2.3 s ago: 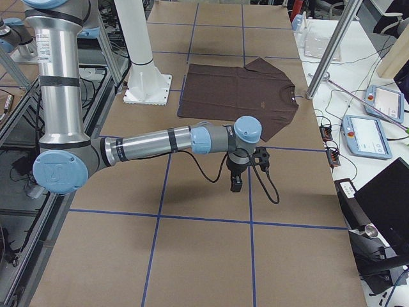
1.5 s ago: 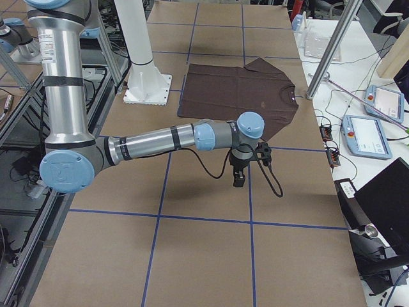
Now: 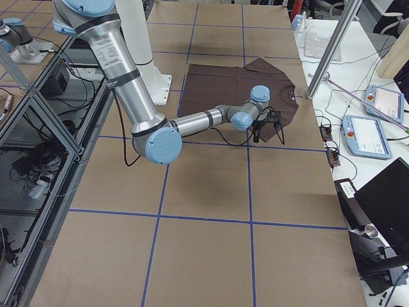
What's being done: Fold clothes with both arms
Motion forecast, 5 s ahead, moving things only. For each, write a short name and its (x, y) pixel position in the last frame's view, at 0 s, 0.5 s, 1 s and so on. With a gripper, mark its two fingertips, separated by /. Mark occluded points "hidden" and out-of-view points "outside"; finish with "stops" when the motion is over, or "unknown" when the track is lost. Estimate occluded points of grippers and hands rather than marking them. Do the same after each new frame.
robot's left gripper: outside/(232, 4) outside/(232, 5) outside/(232, 5) (234, 0)/(231, 5) (235, 0)/(232, 5) (235, 0)/(232, 5) (235, 1)/(231, 5) (235, 5)/(232, 9) (241, 23)/(239, 27) (246, 45)/(246, 50) (257, 51)/(257, 57)
robot's right gripper: (257, 130)/(256, 142) (263, 131)/(261, 141) (266, 133)/(264, 142) (267, 135)/(265, 144) (267, 138)/(266, 141) (268, 133)/(268, 134) (268, 112)/(268, 112) (267, 103)/(267, 103) (271, 97)/(268, 104) (268, 89)/(264, 101) (265, 90)/(261, 103)

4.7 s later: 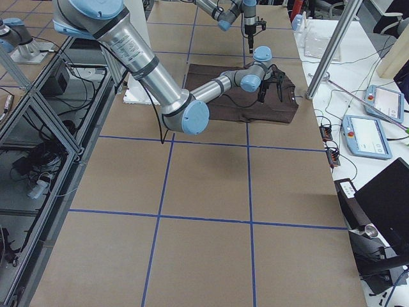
robot's left gripper: (250, 49)/(250, 53) (258, 53)/(259, 58) (260, 55)/(260, 59) (260, 56)/(260, 60) (260, 57)/(260, 60) (262, 59)/(262, 59) (261, 58)/(261, 60) (260, 57)/(261, 60) (260, 58)/(260, 61) stops

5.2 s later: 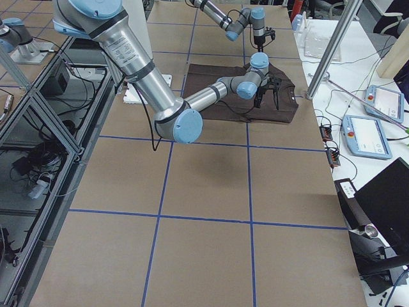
robot's left gripper: (261, 61)/(261, 61) (260, 70)/(260, 70) (259, 78)/(259, 78) (254, 74)/(257, 76) (240, 69)/(242, 71) (237, 70)/(239, 72) (236, 71)/(238, 73) (235, 71)/(238, 73) (233, 68)/(235, 70) (210, 60)/(212, 62) (195, 63)/(196, 65)
robot's right gripper: (263, 95)/(258, 107) (262, 95)/(258, 108) (262, 97)/(257, 110) (249, 94)/(244, 107) (208, 92)/(201, 105) (190, 107)/(182, 116) (183, 111)/(176, 119) (181, 114)/(178, 118) (180, 114)/(179, 114) (180, 109)/(179, 110) (180, 110)/(180, 110)

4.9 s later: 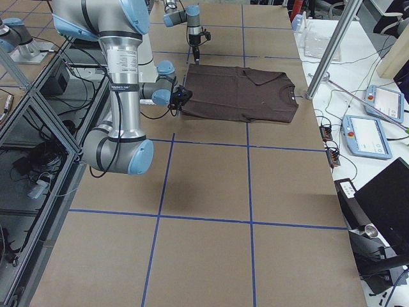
dark brown T-shirt: (238, 94) (238, 94) (238, 94) (238, 94) (238, 94) (238, 94) (238, 94) (231, 93) (225, 92) (232, 92) (239, 92)
robot's left gripper: (196, 62)/(197, 65) (192, 63)/(193, 67) (191, 63)/(193, 66) (191, 63)/(193, 67) (191, 63)/(193, 67) (191, 64)/(193, 67) (191, 65)/(191, 66) (186, 62)/(186, 62) (171, 53)/(171, 53) (196, 52)/(196, 52) (226, 56)/(226, 56)
robot's right gripper: (180, 110)/(180, 110) (180, 110)/(180, 110) (180, 110)/(180, 111) (180, 111)/(180, 111) (182, 110)/(181, 110) (182, 110)/(182, 110) (183, 110)/(182, 110) (179, 109)/(178, 109) (168, 101)/(168, 101) (202, 98)/(202, 99) (239, 108)/(239, 108)

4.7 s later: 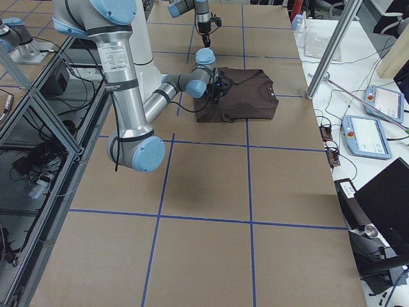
dark brown T-shirt: (235, 92) (242, 92) (244, 93) (245, 93) (245, 93) (245, 93) (245, 93) (245, 93) (245, 93) (244, 94) (238, 96)
robot's left gripper: (207, 53)/(207, 53) (234, 56)/(234, 56) (251, 60)/(251, 60) (255, 59)/(257, 62) (257, 57)/(259, 59) stops
robot's right gripper: (217, 100)/(217, 101) (248, 111)/(248, 111) (262, 114)/(262, 114) (268, 105)/(266, 109) (253, 102)/(248, 111) (235, 108)/(229, 117) (225, 113)/(218, 121) (220, 118)/(214, 125) (217, 120)/(216, 122) (217, 118)/(217, 118) (206, 114)/(206, 114)

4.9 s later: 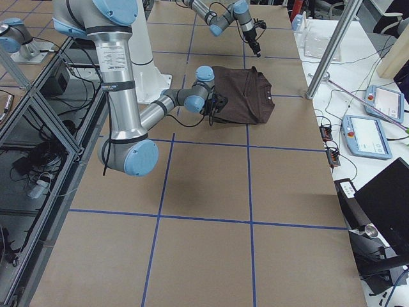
dark brown T-shirt: (241, 95) (212, 102) (186, 109) stops
robot's left gripper: (256, 54)/(259, 57) (255, 54)/(258, 56) (252, 54)/(255, 56) (235, 54)/(239, 55) (206, 68)/(210, 69) (187, 74)/(192, 76) (187, 74)/(191, 77) (188, 74)/(192, 77) (190, 74)/(193, 77) stops
robot's right gripper: (209, 115)/(209, 115) (168, 106)/(168, 106) (137, 106)/(137, 106) (158, 97)/(150, 104) (194, 97)/(184, 109) (207, 98)/(197, 111) stops

